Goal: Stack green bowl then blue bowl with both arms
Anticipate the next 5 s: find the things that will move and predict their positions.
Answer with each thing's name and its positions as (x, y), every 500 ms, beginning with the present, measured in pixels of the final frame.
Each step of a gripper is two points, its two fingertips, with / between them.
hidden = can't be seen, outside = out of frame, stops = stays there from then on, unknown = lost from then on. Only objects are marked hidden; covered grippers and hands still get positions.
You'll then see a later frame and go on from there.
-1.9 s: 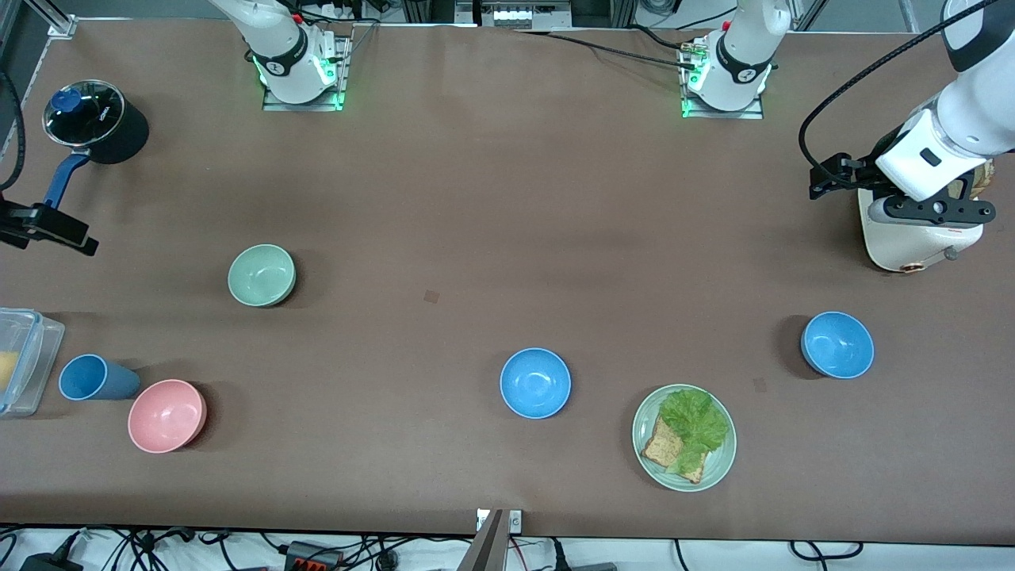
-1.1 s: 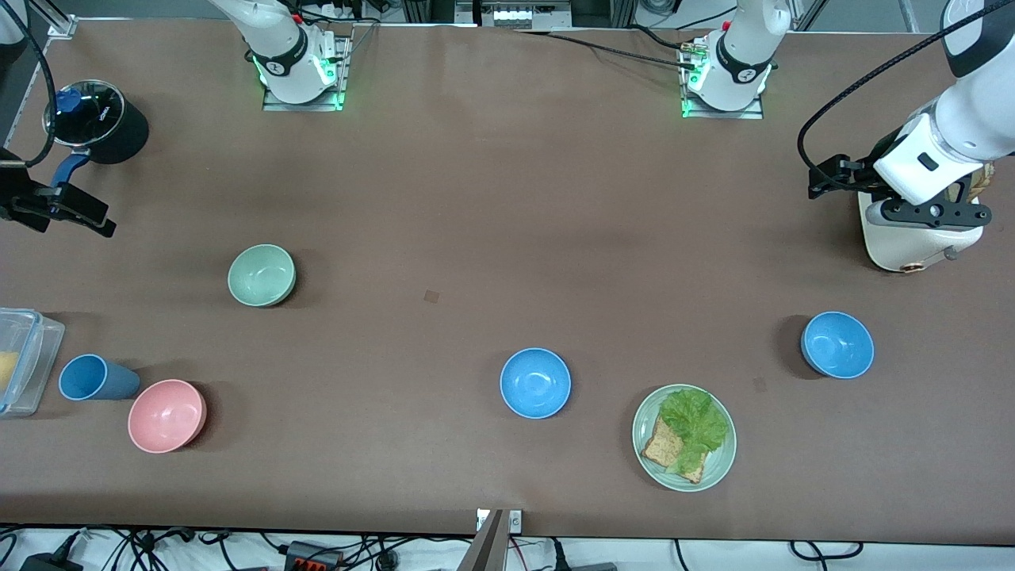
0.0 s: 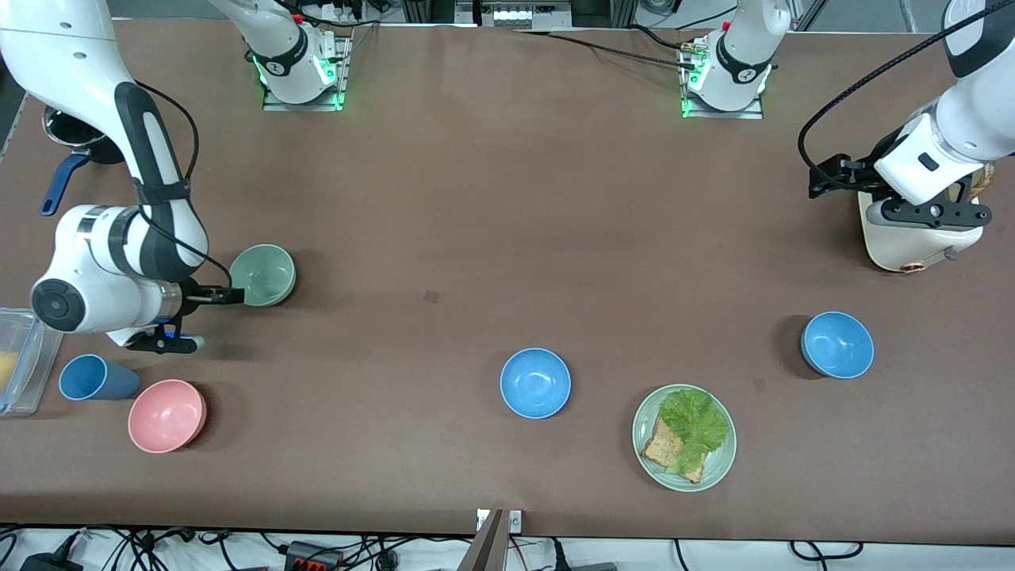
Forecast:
green bowl: (262, 274) (262, 274) (283, 276) (342, 273) (464, 261) (490, 260) stops
blue bowl: (837, 344) (837, 344) (837, 344) (837, 344) (837, 344) (837, 344) (837, 344) (837, 344) (836, 342) (828, 329) (802, 318)
robot's left gripper: (812, 193)/(870, 197) (813, 193)/(870, 197) (813, 193)/(870, 197) (811, 196)/(869, 201) (812, 198)/(869, 203) (841, 246)/(893, 250) (846, 313)/(892, 323) (850, 329)/(894, 338) (848, 336)/(877, 343) (855, 340)/(857, 340) (830, 331)/(831, 332)
robot's right gripper: (196, 288)/(238, 291) (218, 271)/(247, 273) (235, 271)/(237, 271) (312, 273)/(314, 273) (429, 259)/(431, 258) (460, 256)/(461, 256) (449, 264)/(476, 265) (332, 273)/(385, 278) (205, 275)/(262, 283) (142, 272)/(201, 282) (28, 258)/(94, 264)

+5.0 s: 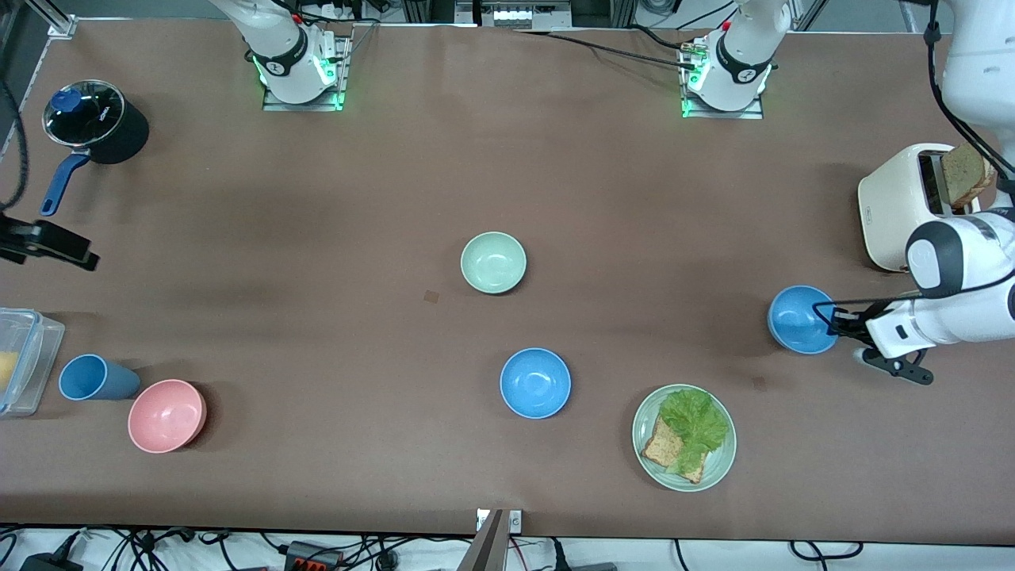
blue bowl: (804, 319) (735, 287) (596, 257) (506, 234) (497, 247) (489, 249) (491, 254) stops
robot's left gripper: (831, 331)/(833, 332) (764, 299)/(765, 300) (612, 258)/(614, 258) (533, 228)/(535, 228) (527, 239)/(529, 238) (518, 243)/(520, 243) (521, 247)/(523, 247) (524, 264)/(543, 258) (591, 281)/(613, 275) (687, 290)/(714, 297) (796, 280)/(841, 299)
robot's right gripper: (31, 258)/(96, 265) (20, 249)/(87, 256) (31, 233)/(96, 238) (50, 223)/(113, 227) (53, 227)/(115, 231) (53, 226)/(115, 229) (47, 219)/(109, 223) (52, 216)/(114, 220) stops

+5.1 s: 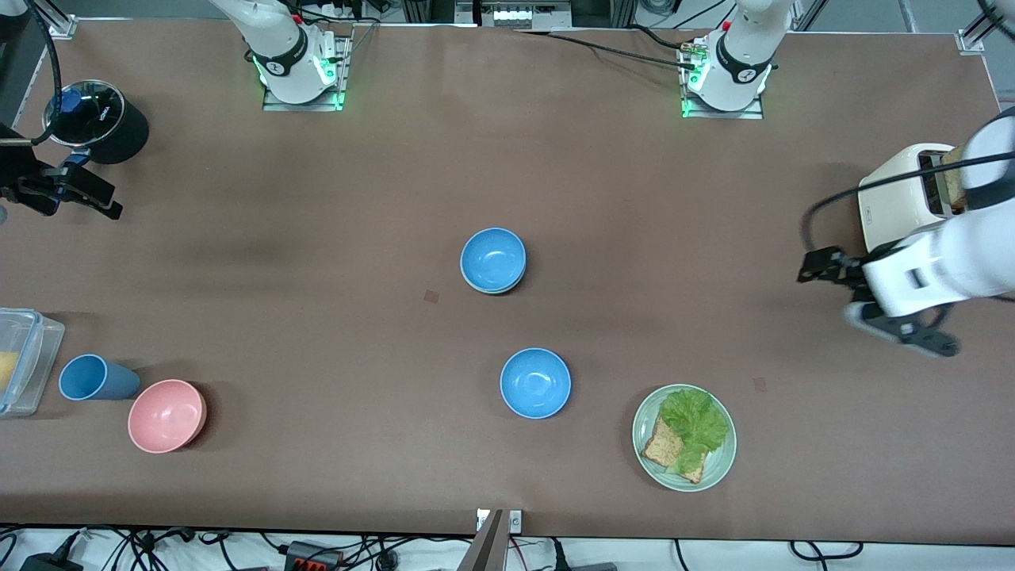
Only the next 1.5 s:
robot's left gripper: (803, 275)/(851, 296) (825, 242)/(885, 257) (832, 231)/(894, 233) (813, 215)/(871, 217)

